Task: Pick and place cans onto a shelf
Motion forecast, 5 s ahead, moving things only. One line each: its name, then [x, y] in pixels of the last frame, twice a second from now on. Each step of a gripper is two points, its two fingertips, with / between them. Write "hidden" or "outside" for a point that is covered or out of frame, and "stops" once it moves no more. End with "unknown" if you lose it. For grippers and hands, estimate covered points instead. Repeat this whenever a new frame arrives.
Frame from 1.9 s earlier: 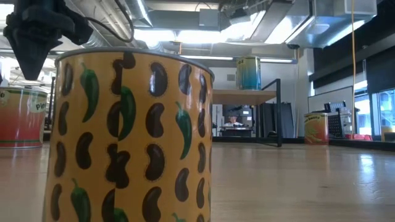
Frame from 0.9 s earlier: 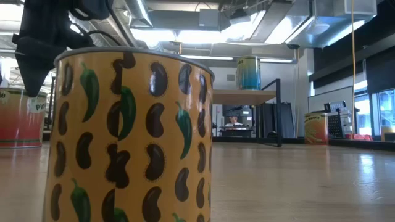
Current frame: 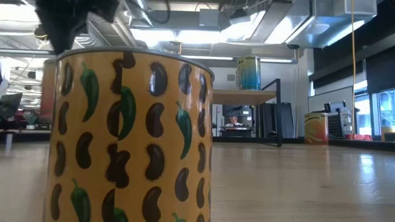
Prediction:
robot's left gripper: [64, 63]/[64, 63] [120, 64]/[120, 64] [140, 82]/[140, 82] [136, 92]/[136, 92] [137, 94]/[136, 94] [136, 91]/[133, 91] [145, 42]/[143, 41] outside outside stops
robot's right gripper: outside outside outside outside outside outside outside outside [200, 10]/[200, 11] [164, 47]/[163, 48] [157, 64]/[152, 65]

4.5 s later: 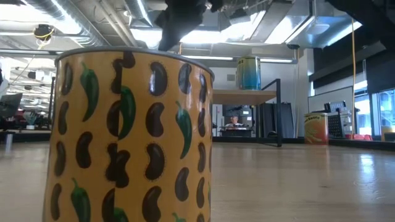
red pinto beans can: hidden hidden hidden hidden hidden hidden hidden hidden [191, 48] [208, 62] [211, 75]
robot's right gripper: [164, 47]/[163, 48] [157, 64]/[152, 65] [151, 82]/[146, 82] [151, 97]/[146, 98] [148, 102]/[148, 102] [148, 99]/[148, 99] [159, 84]/[159, 84] [175, 49]/[175, 49] [193, 25]/[193, 25] [205, 43]/[205, 43] [208, 60]/[208, 60]

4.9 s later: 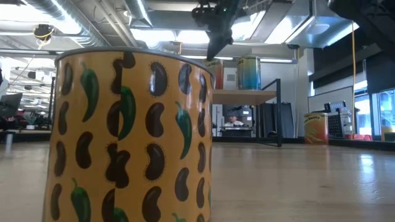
robot's right gripper: [209, 58]/[209, 58] [206, 59]/[207, 60] [204, 50]/[205, 51] [194, 53]/[194, 53] [203, 69]/[203, 69] [210, 72]/[210, 72] [204, 70]/[204, 70] [208, 73]/[208, 73] [209, 44]/[209, 44] [240, 24]/[240, 24] [264, 21]/[264, 21]

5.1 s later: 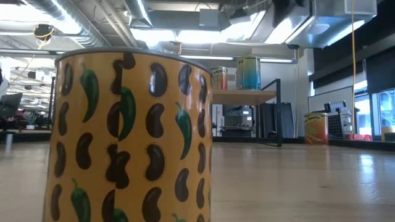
orange-red green beans can: [316, 128] [316, 128] [316, 128] [316, 128] [316, 128] [322, 129] [326, 120] [329, 109] [328, 101] [305, 103] [283, 105]
robot's right gripper: [274, 27]/[274, 27] [307, 58]/[309, 57] [308, 89]/[312, 88] [308, 106]/[312, 105] [312, 114]/[317, 113] [312, 118]/[314, 117] [312, 116]/[312, 116] [313, 107]/[313, 107] [322, 81]/[322, 81] [323, 63]/[323, 63] [282, 61]/[282, 61]

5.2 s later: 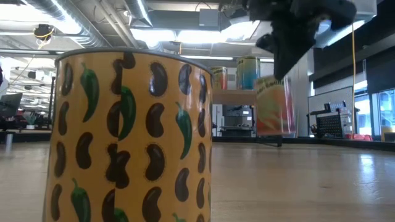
orange-red green beans can: [274, 105] [272, 114] [270, 122] stops
robot's left gripper: outside outside outside outside outside outside [225, 22]/[222, 22] [254, 40]/[251, 41] [258, 36]/[255, 36] [271, 67]/[267, 68] [272, 85]/[269, 87]
robot's right gripper: [277, 77]/[277, 77] [277, 98]/[276, 98] [269, 84]/[265, 85] [257, 40]/[253, 43] outside outside outside outside outside outside outside

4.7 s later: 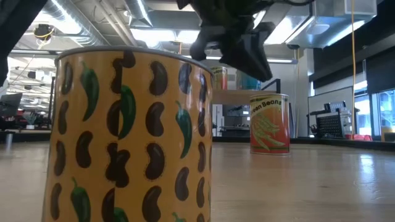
orange-red green beans can: [270, 124] [270, 124] [270, 124] [271, 124] [276, 124] [266, 107] [246, 70] [223, 52] [220, 63] [220, 71] [220, 72]
robot's left gripper: [271, 77]/[267, 79] [272, 86]/[268, 89] [268, 89]/[265, 91] [270, 102]/[267, 104] [268, 104]/[268, 104] [260, 86]/[260, 86] [251, 19]/[251, 19] [224, 29]/[224, 29] [220, 42]/[220, 42] [223, 53]/[223, 53] [222, 56]/[222, 56]

